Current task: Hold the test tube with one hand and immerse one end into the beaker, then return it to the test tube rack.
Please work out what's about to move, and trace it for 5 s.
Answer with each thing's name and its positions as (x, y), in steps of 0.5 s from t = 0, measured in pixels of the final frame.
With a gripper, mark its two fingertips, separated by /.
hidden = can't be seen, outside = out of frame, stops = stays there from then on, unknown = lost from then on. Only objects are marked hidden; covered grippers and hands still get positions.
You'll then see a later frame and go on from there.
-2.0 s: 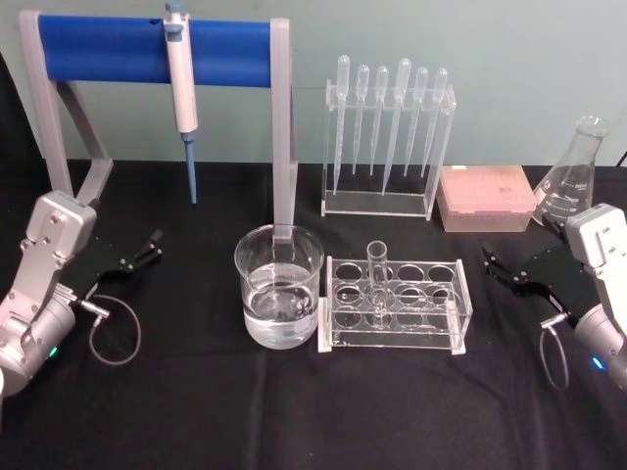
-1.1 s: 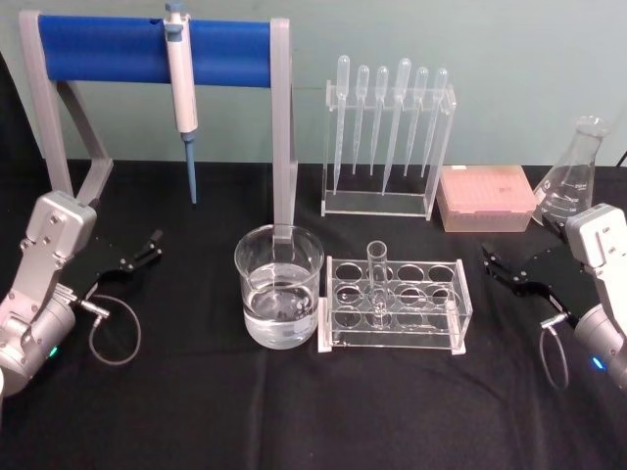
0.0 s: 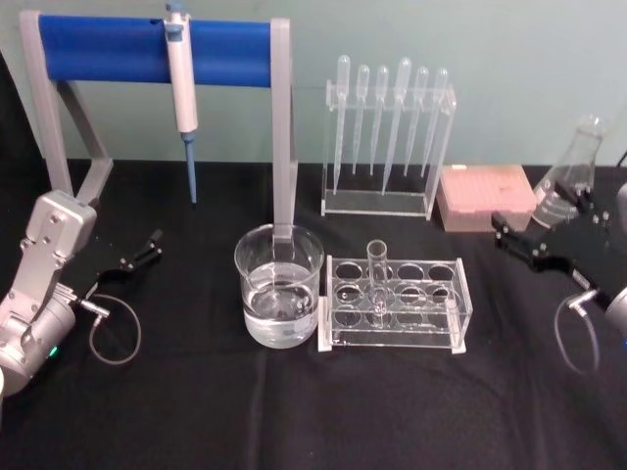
glass test tube: (378, 285) (378, 285) (378, 285) (378, 285) (378, 285) (378, 285) (378, 285) (378, 287) (386, 267) (397, 225) (409, 183)
robot's right gripper: (496, 225)/(555, 193) (474, 256)/(521, 205) (425, 320)/(453, 253) (392, 327)/(412, 263) (365, 317)/(385, 255) (361, 312)/(381, 252) (364, 299)/(377, 263) (371, 288)/(376, 272) (380, 266)/(385, 251) (396, 211)/(403, 196) (404, 174)/(411, 160)

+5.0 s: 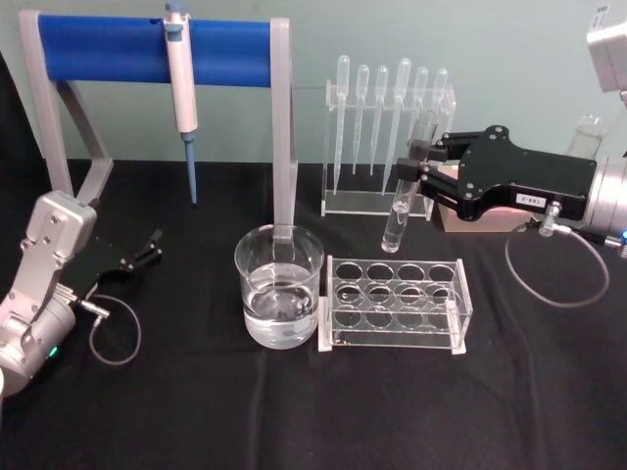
robot's right gripper: (404, 174)/(411, 160) (404, 161)/(412, 147) stops

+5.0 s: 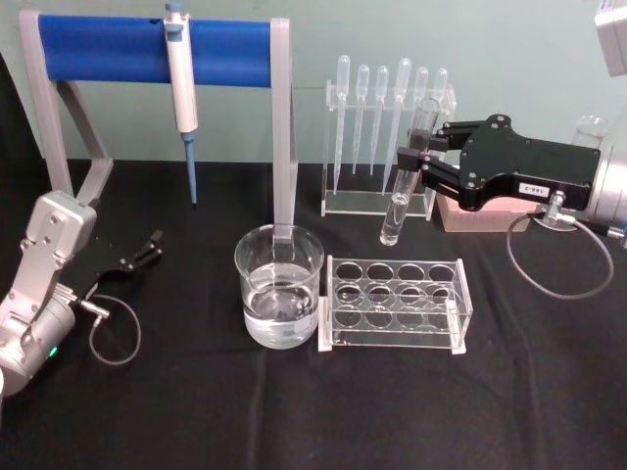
glass test tube: (409, 173) (409, 173) (409, 173) (409, 173) (409, 173) (409, 173) (409, 173) (409, 173) (409, 173) (392, 158) (343, 152)
robot's right gripper: (404, 162)/(412, 148) (404, 162)/(412, 148) (404, 162)/(412, 148) (404, 162)/(412, 148) (404, 162)/(412, 147) (404, 162)/(412, 147) (404, 162)/(412, 147) (404, 162)/(412, 147) (404, 162)/(412, 147) (394, 147)/(402, 132) (340, 139)/(348, 124)

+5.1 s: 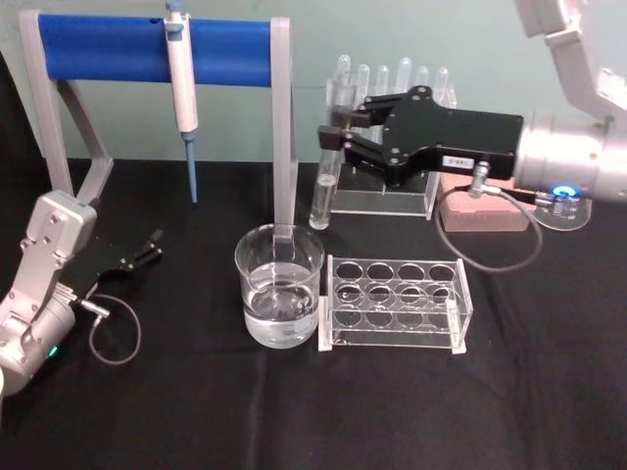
glass test tube: (332, 152) (303, 194) (292, 235) (291, 254) (292, 261) stops
robot's right gripper: (328, 141)/(336, 125) (292, 182)/(299, 167) (283, 230)/(290, 216) (281, 249)/(288, 235) (283, 255)/(290, 242) stops

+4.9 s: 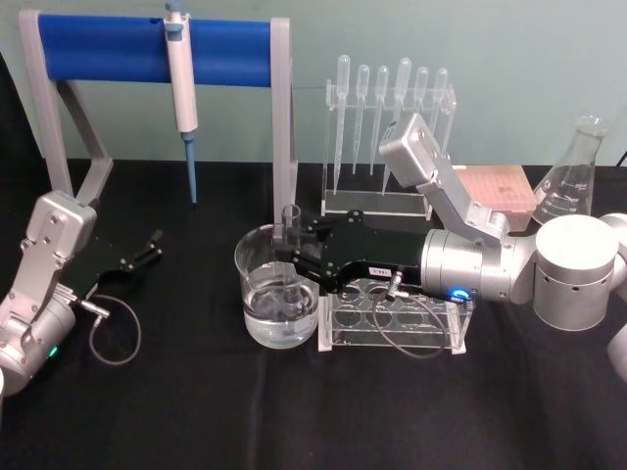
glass test tube: (292, 261) (292, 261) (292, 261) (292, 261) (292, 261) (292, 261) (292, 261) (292, 255) (291, 225) (294, 190) (326, 149)
robot's right gripper: (283, 255)/(290, 242) (283, 255)/(290, 242) (283, 255)/(290, 242) (283, 255)/(290, 242) (283, 255)/(290, 242) (283, 255)/(290, 242) (283, 255)/(290, 242) (283, 255)/(290, 242) (282, 242)/(289, 228) (285, 179)/(293, 166) (317, 127)/(325, 112)

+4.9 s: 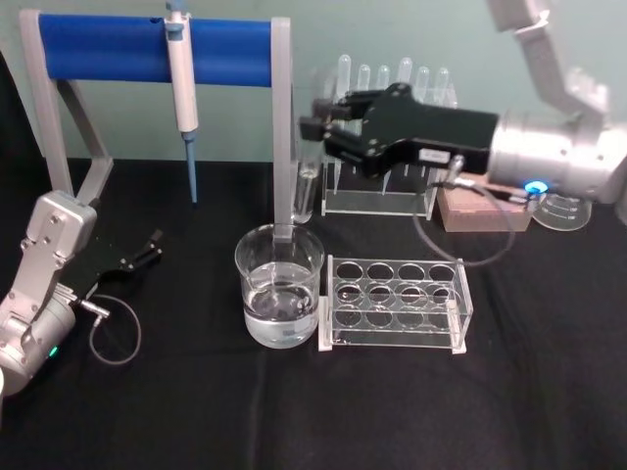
glass test tube: (312, 147) (380, 156) (400, 194) (395, 216) (398, 233) (396, 245) (393, 256) (390, 266) (391, 270) stops
robot's right gripper: (305, 134)/(313, 119) (374, 139)/(383, 125) (395, 183)/(403, 169) (390, 204)/(398, 190) (393, 220)/(400, 207) (390, 233)/(398, 220) (387, 245)/(395, 232) (384, 257)/(391, 244) (385, 261)/(392, 248) stops

